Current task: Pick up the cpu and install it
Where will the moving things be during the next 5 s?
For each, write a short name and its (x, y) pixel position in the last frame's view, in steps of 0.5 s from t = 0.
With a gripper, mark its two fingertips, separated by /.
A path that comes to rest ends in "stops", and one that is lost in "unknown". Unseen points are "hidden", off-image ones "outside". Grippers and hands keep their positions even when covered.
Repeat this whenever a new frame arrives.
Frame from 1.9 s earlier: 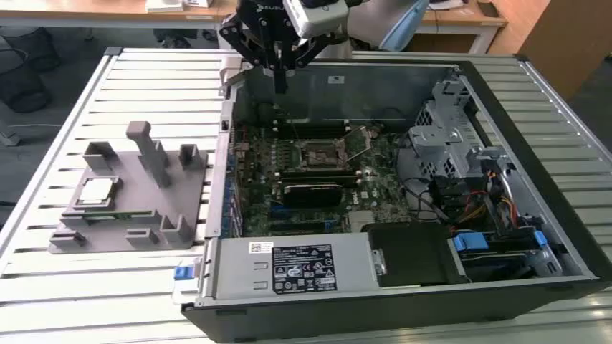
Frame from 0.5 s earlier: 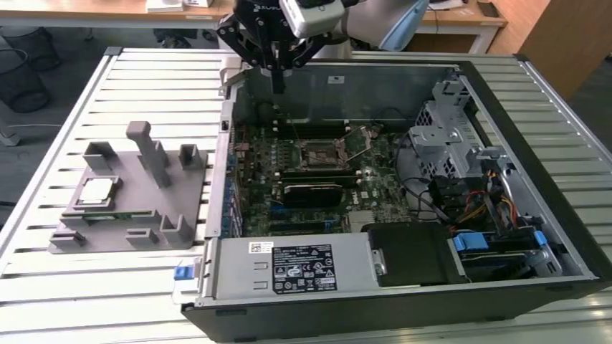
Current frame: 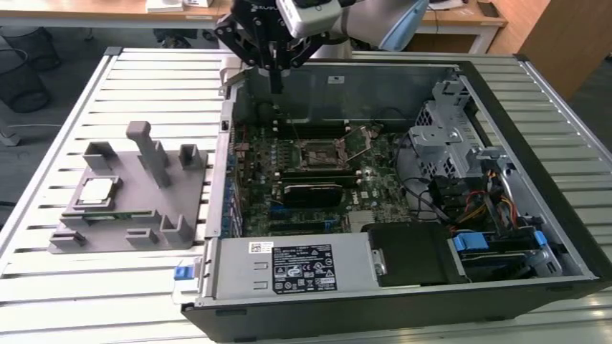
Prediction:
gripper: (278, 94)/(277, 94) (276, 94)/(276, 94) (275, 94)/(274, 94) (273, 94)/(273, 94) (272, 94)/(272, 94) (271, 94)/(270, 94) (269, 95)/(268, 95) (266, 95)/(266, 95) (265, 95)/(264, 95) stops

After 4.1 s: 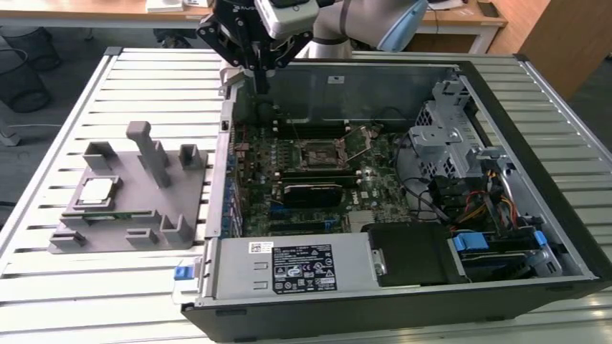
gripper: (264, 95)/(264, 95) (262, 95)/(262, 95) (261, 95)/(261, 95) (261, 95)/(260, 95) (259, 95)/(258, 95) (257, 95)/(257, 95) (256, 95)/(255, 95) (254, 95)/(254, 95) stops

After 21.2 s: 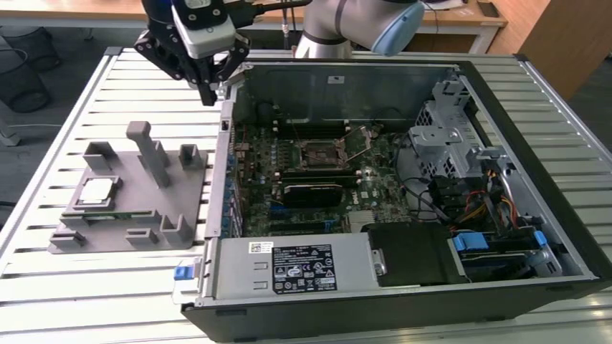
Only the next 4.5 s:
gripper: (213, 106)/(212, 106) (204, 106)/(203, 106) (191, 107)/(191, 107) (180, 108)/(179, 108) (171, 108)/(171, 108) (163, 109)/(162, 109) (154, 109)/(154, 109) (145, 110)/(145, 110) (136, 113)/(135, 113) (124, 117)/(124, 117)

